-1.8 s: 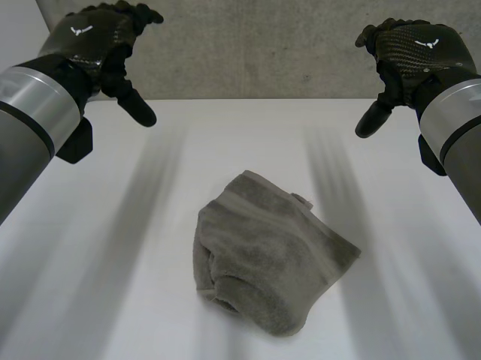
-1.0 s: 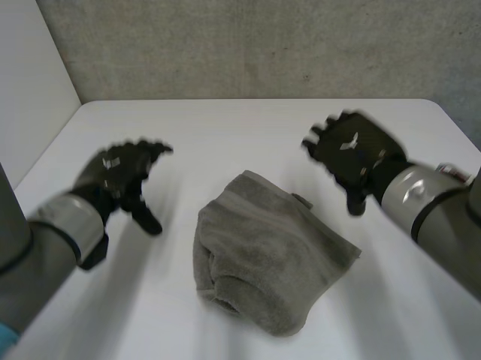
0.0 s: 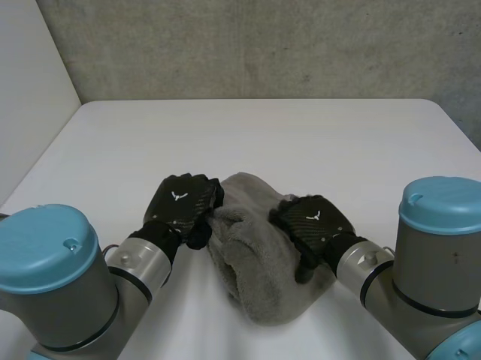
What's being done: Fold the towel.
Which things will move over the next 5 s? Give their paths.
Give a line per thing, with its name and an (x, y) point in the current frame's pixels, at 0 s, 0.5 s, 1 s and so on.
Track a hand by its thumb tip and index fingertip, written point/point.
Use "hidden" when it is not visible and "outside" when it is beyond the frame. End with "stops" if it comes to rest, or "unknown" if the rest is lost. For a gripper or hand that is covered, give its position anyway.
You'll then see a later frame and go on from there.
gray towel: (267, 247) (256, 186) (260, 218) (272, 218) (280, 218) (286, 210) (249, 198) (244, 196) stops
left robot hand: (208, 229)/(219, 206) (183, 132)/(202, 107) (175, 144)/(190, 132) (181, 188)/(203, 137) (209, 263)/(239, 189) (196, 242)/(216, 204) (151, 190)/(167, 128) (143, 226)/(163, 175) (142, 252)/(162, 218) (142, 230)/(154, 210) (139, 229)/(152, 208)
right robot hand: (301, 278)/(272, 219) (349, 138)/(336, 113) (334, 169)/(315, 148) (352, 196)/(328, 148) (361, 247)/(327, 180) (365, 275)/(333, 208) (362, 283)/(329, 215) (362, 283)/(330, 216) (363, 282)/(331, 215) (359, 276)/(329, 212) (343, 259)/(322, 208)

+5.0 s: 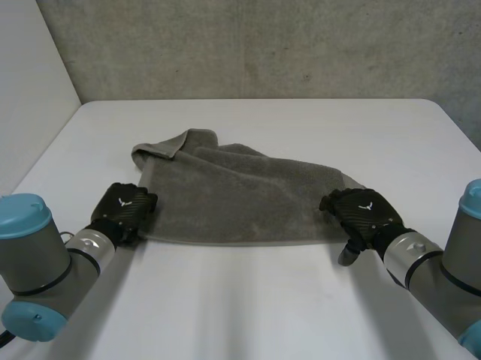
gray towel: (244, 196) (238, 190) (233, 184) (236, 183) (252, 190) (269, 196) (253, 98) (249, 172) (259, 186) (265, 198) (265, 205)
left robot hand: (140, 231)/(153, 210) (134, 200)/(145, 183) (128, 169)/(138, 156) (125, 151)/(134, 141) (128, 153)/(137, 143) (132, 155)/(141, 146) outside (123, 181)/(131, 171) (110, 193)/(119, 182) (100, 196)/(114, 173) (128, 194)/(146, 152)
right robot hand: (344, 260)/(322, 208) (334, 246)/(318, 208) (324, 233)/(313, 208) (328, 211)/(319, 196) (354, 177)/(342, 163) (380, 144)/(365, 130) outside (366, 208)/(348, 187) (411, 214)/(395, 196) (444, 197)/(424, 172) (420, 189)/(401, 146)

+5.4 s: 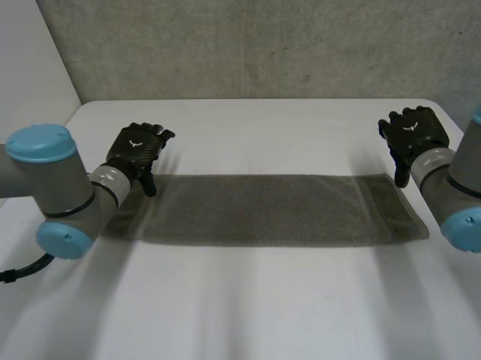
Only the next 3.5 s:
gray towel: (265, 210) (284, 212) (316, 214) (263, 214) (250, 218) (241, 224) (231, 229) (233, 229)
left robot hand: (151, 193)/(172, 135) (146, 201)/(164, 132) (150, 205)/(160, 130) (152, 208)/(162, 133) (154, 210)/(165, 136) (148, 206)/(156, 131) (156, 203)/(161, 127) (187, 211)/(195, 133)
right robot hand: (401, 183)/(382, 125) (432, 211)/(414, 165) (476, 201)/(465, 178) (247, 223)/(232, 203) (241, 228)/(227, 205) (248, 234)/(229, 205) (234, 242)/(207, 194) (277, 226)/(252, 160)

